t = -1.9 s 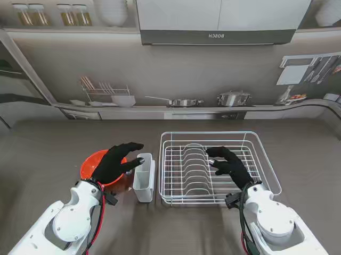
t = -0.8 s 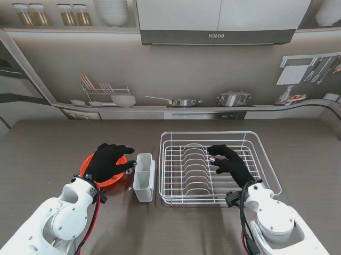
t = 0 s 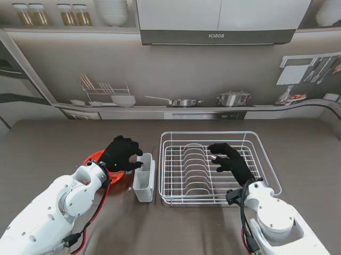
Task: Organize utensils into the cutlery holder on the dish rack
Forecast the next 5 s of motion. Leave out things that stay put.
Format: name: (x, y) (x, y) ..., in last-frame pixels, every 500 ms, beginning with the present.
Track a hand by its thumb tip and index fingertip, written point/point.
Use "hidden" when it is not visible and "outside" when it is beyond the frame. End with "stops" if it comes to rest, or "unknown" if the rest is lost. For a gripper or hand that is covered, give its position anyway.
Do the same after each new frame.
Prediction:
left black-gloved robot hand: (142, 164)/(141, 155) (144, 169)/(144, 160) (147, 172)/(147, 164) (148, 173)/(148, 165) (148, 173)/(148, 166) (149, 174)/(149, 168) (150, 175)/(148, 170) (149, 175)/(146, 170) (148, 176)/(144, 171) (146, 174)/(141, 170) (146, 171)/(140, 167)

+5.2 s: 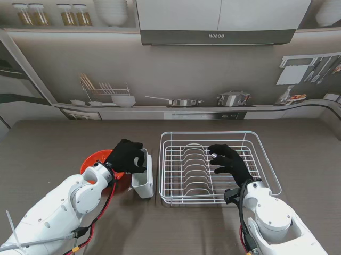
white plastic cutlery holder: (142, 173) (144, 168) (147, 162) (149, 161) (150, 162) (151, 163) (151, 165) (150, 166) (150, 167) stops
left black-gloved robot hand: (146, 169)/(140, 166) (146, 164)/(141, 160) (150, 158)/(145, 155) (152, 157)/(147, 154) (153, 158)/(149, 154) (154, 159)/(150, 155) (154, 161)/(151, 157) (153, 161)/(151, 155) (154, 160)/(152, 152) (154, 156)/(152, 150) (152, 154)/(150, 147)

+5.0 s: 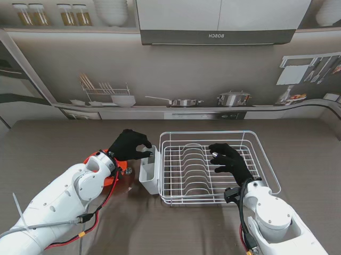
left black-gloved robot hand: (152, 154)/(150, 147) (136, 152)/(134, 143) (115, 163)/(112, 152) (110, 167)/(109, 156) (111, 164)/(111, 156) (114, 163)/(112, 157) (115, 161)/(114, 156) (116, 161)/(115, 155) (116, 163)/(114, 156) (115, 164)/(114, 158) (114, 165)/(113, 159)

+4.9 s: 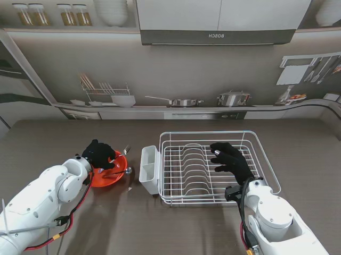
fork with purple handle: (115, 159) (115, 161) (115, 161) (115, 161) (117, 160) (116, 158) (116, 157) (116, 158) (116, 156) (116, 151) (119, 140)
left black-gloved robot hand: (115, 165)/(113, 159) (114, 166)/(112, 160) (115, 165)/(113, 160) (116, 165)/(114, 160) (117, 163)/(115, 158) (116, 162)/(114, 157) (116, 161)/(114, 157) (116, 161)/(114, 157) (116, 159)/(114, 155) (115, 154)/(113, 150) (121, 143)/(117, 140)

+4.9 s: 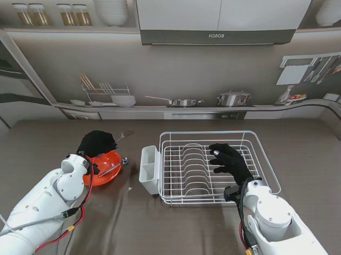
fork with purple handle: (116, 142) (134, 128) (146, 127) (150, 132) (152, 135) (152, 138) (154, 139) (156, 142) (155, 147) (153, 153) (153, 153)
left black-gloved robot hand: (117, 146)/(113, 142) (137, 131)/(133, 127) (149, 131)/(144, 127) (153, 135)/(148, 131) (155, 139)/(150, 135) (155, 142)/(150, 137) (157, 143)/(153, 139) (158, 145)/(155, 140) (159, 146)/(157, 141) (160, 147)/(160, 142) (159, 143)/(158, 134)

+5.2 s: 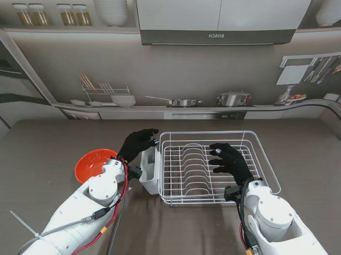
left black-gloved robot hand: (158, 142)/(158, 131) (150, 138)/(149, 125) (134, 146)/(134, 135) (113, 164)/(115, 155) (109, 170)/(112, 160) (111, 170)/(114, 160) (112, 169)/(116, 161) (114, 170)/(117, 163) (115, 170)/(117, 165) stops

